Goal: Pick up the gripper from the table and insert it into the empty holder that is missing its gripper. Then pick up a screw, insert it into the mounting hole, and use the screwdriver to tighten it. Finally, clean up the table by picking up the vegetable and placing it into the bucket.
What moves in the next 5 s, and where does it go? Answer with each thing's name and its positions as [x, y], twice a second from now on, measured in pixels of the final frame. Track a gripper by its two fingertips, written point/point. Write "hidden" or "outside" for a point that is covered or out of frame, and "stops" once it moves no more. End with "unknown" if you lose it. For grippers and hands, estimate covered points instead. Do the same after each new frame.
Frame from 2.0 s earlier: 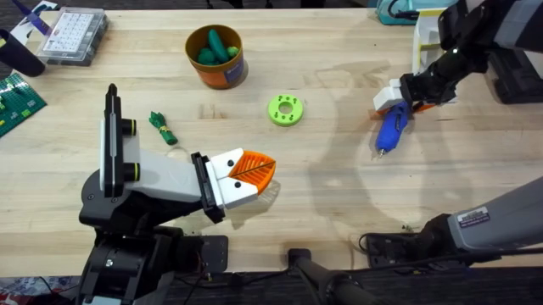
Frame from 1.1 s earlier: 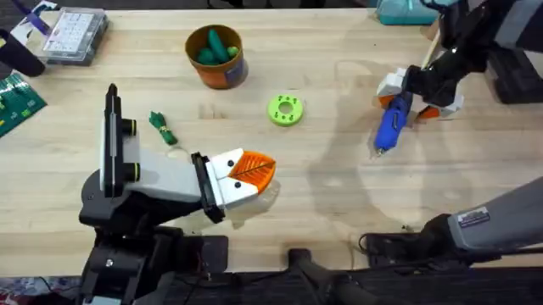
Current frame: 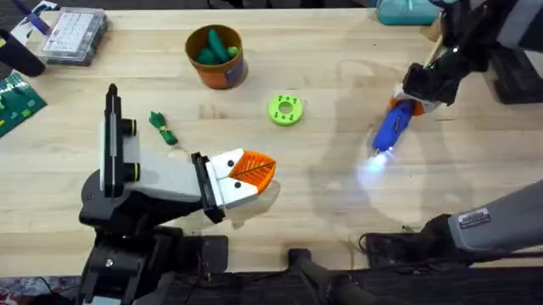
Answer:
blue electric screwdriver: [402, 110] [426, 82] [448, 43] [421, 17] [360, 8] [295, 16] [226, 34] [190, 50] [188, 59] [185, 69] [187, 77]
robot's right gripper: [403, 107]/[403, 107] [430, 66]/[430, 66] [466, 2]/[466, 2] outside outside outside outside outside [142, 22]/[142, 22] [155, 47]/[155, 47] [161, 57]/[161, 57]

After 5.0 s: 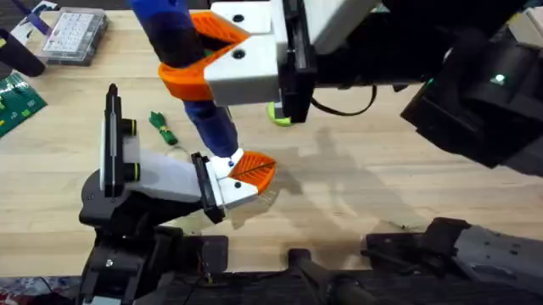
blue electric screwdriver: [187, 77] [187, 80] [188, 82] [189, 84] [192, 86] [192, 86] [183, 73] [197, 52] [263, 37] [305, 53] hidden
robot's right gripper: [161, 57]/[161, 57] [162, 64]/[162, 64] [164, 68]/[164, 68] [166, 70]/[166, 70] [171, 72]/[171, 72] [174, 75]/[174, 75] [166, 64]/[166, 64] outside outside [289, 43]/[289, 43] [313, 47]/[313, 47]

